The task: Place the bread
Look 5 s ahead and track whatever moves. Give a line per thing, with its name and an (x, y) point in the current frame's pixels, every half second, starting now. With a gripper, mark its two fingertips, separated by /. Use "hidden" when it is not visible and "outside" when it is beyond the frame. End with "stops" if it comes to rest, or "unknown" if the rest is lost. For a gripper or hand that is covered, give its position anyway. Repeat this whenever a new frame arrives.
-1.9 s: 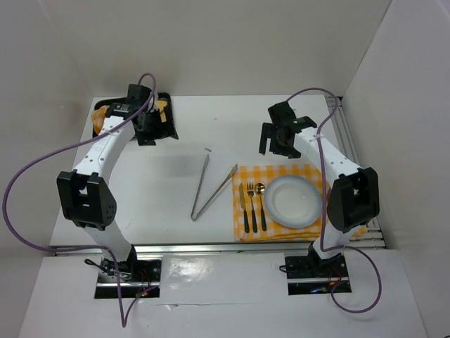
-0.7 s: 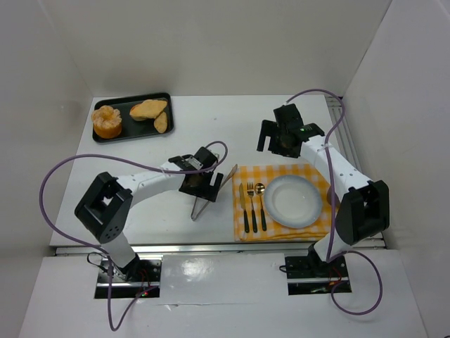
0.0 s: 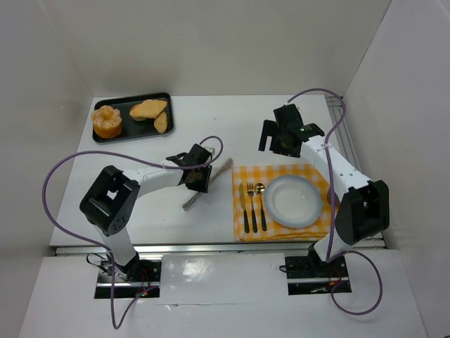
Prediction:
metal tongs: (205, 182) (177, 149) (146, 127) (135, 120) (131, 117) (128, 114) (130, 115) (126, 112) (164, 140) (221, 181) (253, 197)
long flat bread: (149, 108) (149, 108) (149, 108) (149, 108) (150, 108) (150, 108) (150, 106) (147, 99) (200, 133) (271, 182) (295, 205)
robot's left gripper: (201, 189)/(205, 190) (179, 144)/(182, 144) (138, 138)/(144, 136) (131, 128)/(140, 122) (129, 125)/(138, 118) (123, 122)/(132, 114) (126, 124)/(135, 116) (127, 118)/(130, 115) (151, 127)/(155, 126) (220, 187)/(222, 188) (248, 201)/(251, 202)
robot's right gripper: (262, 149)/(286, 153) (262, 144)/(285, 149) (261, 144)/(285, 148) (261, 144)/(285, 148) (261, 143)/(284, 147) (260, 143)/(283, 147) (259, 141)/(282, 145) (258, 140)/(281, 144) (264, 121)/(288, 126) (290, 93)/(318, 103) (288, 99)/(316, 108)

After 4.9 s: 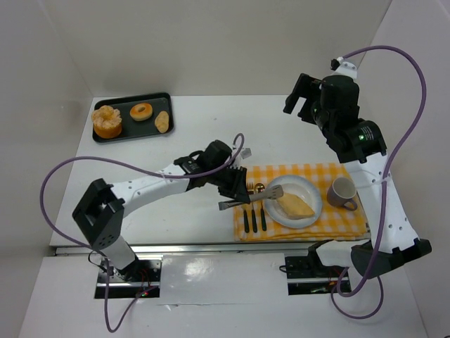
metal tongs: (251, 198) (251, 188) (239, 171) (168, 147) (96, 129) (97, 124) (97, 126) (96, 126) (93, 126) (96, 118) (116, 114)
large round orange bun: (107, 122) (107, 122) (107, 122) (107, 122) (107, 122) (108, 122) (109, 122) (108, 122) (109, 121) (112, 109) (137, 99)
robot's left gripper: (246, 200)/(250, 201) (250, 191)/(260, 195) (233, 176)/(242, 178) (130, 137)/(139, 131) (93, 139)/(100, 130) (92, 131)/(99, 122) (96, 133)/(103, 124) (97, 136)/(104, 126) (94, 135)/(97, 129) (91, 125)/(94, 120) (119, 111)/(123, 106)
robot's right gripper: (288, 99)/(316, 108) (287, 101)/(315, 109) (283, 102)/(311, 110) (278, 105)/(305, 111) (276, 106)/(303, 112) (275, 108)/(302, 113) (272, 111)/(298, 115) stops

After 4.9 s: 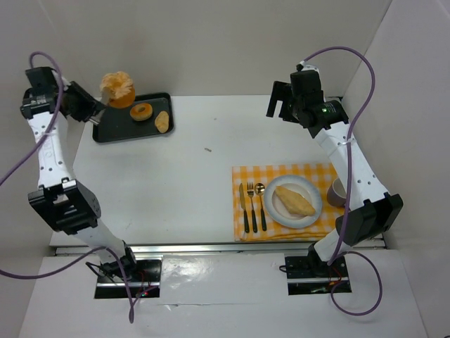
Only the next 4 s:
metal tongs: (101, 107) (212, 158) (252, 170) (260, 175) (265, 176) (265, 174) (230, 157) (191, 165) (191, 175)
large round orange bun: (118, 89) (250, 158) (298, 177) (298, 185) stops
robot's left gripper: (102, 111)/(106, 106) (207, 160)/(212, 159) (248, 173)/(253, 173) (254, 177)/(260, 177) (254, 177)/(266, 179) (253, 175)/(266, 178) (219, 159)/(232, 161) (179, 167)/(192, 167) (174, 173)/(194, 172)
robot's right gripper: (271, 110)/(297, 115) (287, 99)/(315, 107) (299, 91)/(328, 101) (299, 91)/(328, 101) (299, 94)/(327, 104) (298, 94)/(326, 104) (296, 94)/(325, 104) (294, 96)/(322, 106) (284, 103)/(311, 110)

